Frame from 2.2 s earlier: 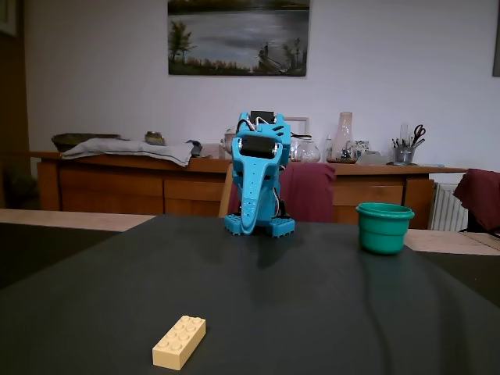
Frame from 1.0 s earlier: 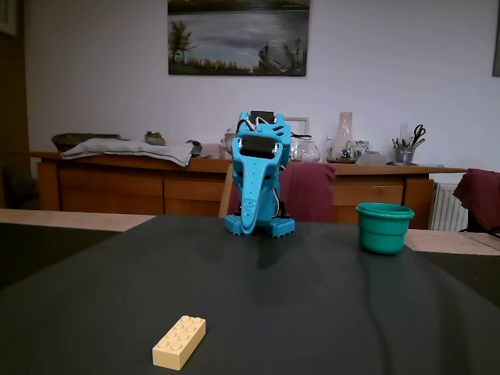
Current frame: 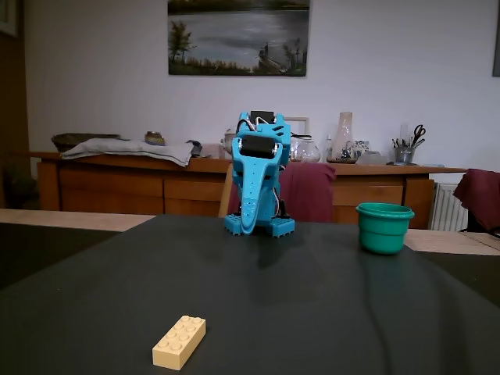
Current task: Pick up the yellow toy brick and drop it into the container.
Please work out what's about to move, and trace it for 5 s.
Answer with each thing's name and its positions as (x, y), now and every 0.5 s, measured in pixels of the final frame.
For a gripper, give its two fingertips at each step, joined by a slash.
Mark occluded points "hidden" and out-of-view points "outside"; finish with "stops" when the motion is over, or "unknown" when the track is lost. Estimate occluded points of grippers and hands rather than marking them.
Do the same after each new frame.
gripper: (247, 226)/(247, 226) (247, 226)/(247, 226) (246, 218)/(246, 218) (248, 225)/(248, 225) (247, 143)/(247, 143) (221, 165)/(221, 165) (196, 173)/(196, 173) (198, 238)/(198, 238) (210, 266)/(210, 266) (196, 297)/(215, 299) (182, 300)/(233, 305)

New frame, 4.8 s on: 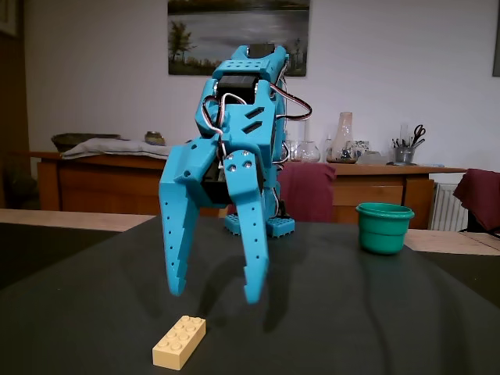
yellow toy brick: (179, 342) (179, 342) (179, 342) (179, 342) (179, 342) (179, 342) (179, 342) (179, 342) (138, 336) (218, 236) (363, 91)
gripper: (179, 299)/(224, 304) (177, 299)/(230, 304) (165, 310)/(236, 320) (144, 338)/(216, 351) (136, 338)/(207, 352) (134, 367)/outside (125, 364)/outside (117, 349)/(182, 366) (119, 347)/(131, 350) (212, 253)/(223, 252) (357, 102)/(369, 97)

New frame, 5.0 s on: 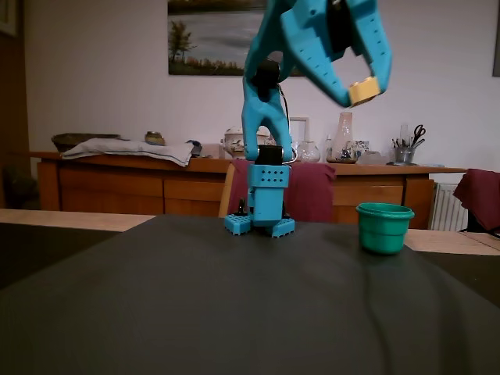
yellow toy brick: (363, 91) (397, 123) (390, 148) (380, 160) (383, 161) hidden hidden hidden hidden hidden hidden
gripper: (357, 102)/(369, 97) (390, 129)/(398, 126) (386, 152)/(393, 150) (376, 164)/(382, 163) (378, 165)/(384, 164) (379, 165)/(387, 164) (379, 165)/(387, 164) (358, 87)/(359, 87) (232, 73)/(232, 73) (240, 184)/(240, 184) (241, 230)/(241, 230)

